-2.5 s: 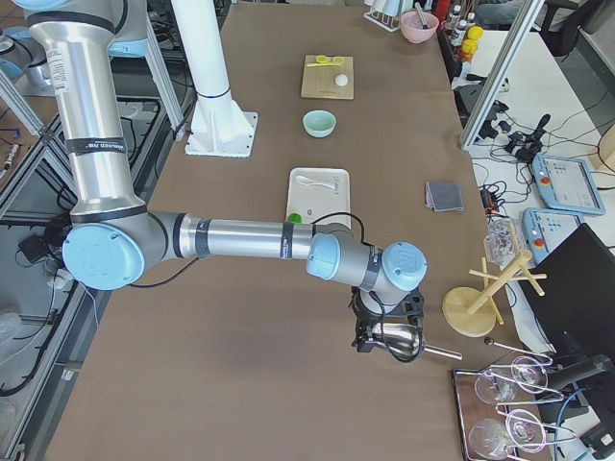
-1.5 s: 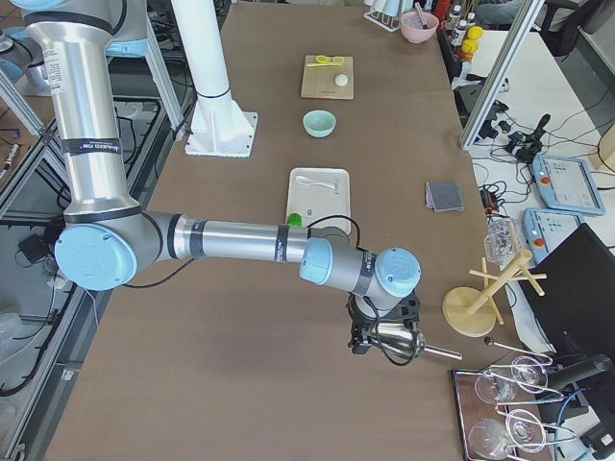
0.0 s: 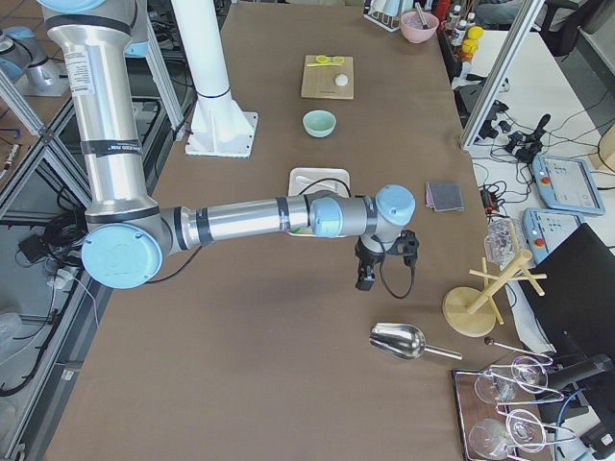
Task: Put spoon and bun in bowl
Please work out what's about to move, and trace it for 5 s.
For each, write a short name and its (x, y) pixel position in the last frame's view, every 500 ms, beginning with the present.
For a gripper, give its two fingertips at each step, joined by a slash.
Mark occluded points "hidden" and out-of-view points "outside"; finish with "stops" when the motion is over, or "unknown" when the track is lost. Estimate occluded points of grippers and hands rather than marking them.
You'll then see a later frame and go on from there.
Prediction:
white spoon: (315, 182) (315, 182) (315, 182) (315, 182) (315, 182) (319, 172) (323, 160) (326, 148) (329, 131) (328, 119) (326, 123)
robot's left gripper: (360, 12)/(358, 20) (359, 30)/(359, 39) (358, 44)/(359, 53) (355, 50)/(356, 61) stops
robot's right gripper: (357, 256)/(358, 285) (352, 201)/(350, 225) (345, 179)/(341, 199) (329, 177)/(324, 194) (320, 180)/(317, 191) (319, 183)/(319, 184) (323, 174)/(323, 175) (331, 152)/(330, 154) (334, 135)/(333, 136) (331, 122)/(330, 123) (326, 116)/(320, 122)

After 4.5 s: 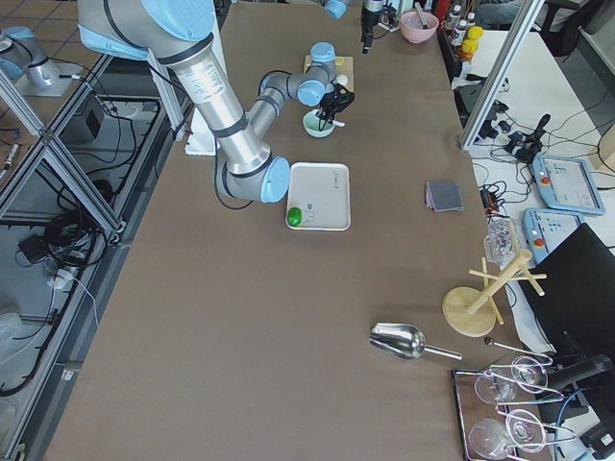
round white bun: (341, 80) (341, 80) (341, 80) hidden hidden hidden hidden hidden hidden hidden (321, 120)
robot's left gripper: (356, 47)/(358, 58) (356, 48)/(358, 59) (353, 57)/(355, 68) (340, 75)/(342, 87) (333, 79)/(334, 90) (333, 85)/(333, 88) (329, 102)/(330, 104) (323, 113)/(324, 115) (319, 112)/(322, 116) (317, 101)/(324, 110) (333, 82)/(337, 92)
robot's right gripper: (331, 122)/(330, 123) (326, 116)/(320, 122) (333, 113)/(319, 128) (340, 128)/(328, 143) (342, 135)/(331, 151) (344, 135)/(332, 151) (348, 138)/(335, 154) (347, 141)/(335, 157) (347, 144)/(334, 160) (348, 147)/(336, 164) (358, 165)/(349, 184)

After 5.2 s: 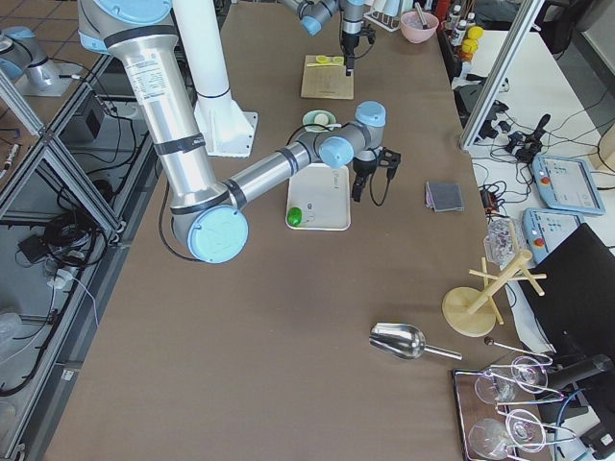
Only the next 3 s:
robot's left gripper: (340, 71)/(342, 81) (353, 35)/(351, 46) (348, 12)/(345, 22) (339, 5)/(338, 14) outside/(339, 7) outside/(339, 1) outside/(337, 1)
robot's right gripper: (364, 181)/(357, 200) (378, 225)/(374, 250) (364, 264)/(363, 294) (341, 296)/(343, 329) (337, 302)/(339, 336) stops

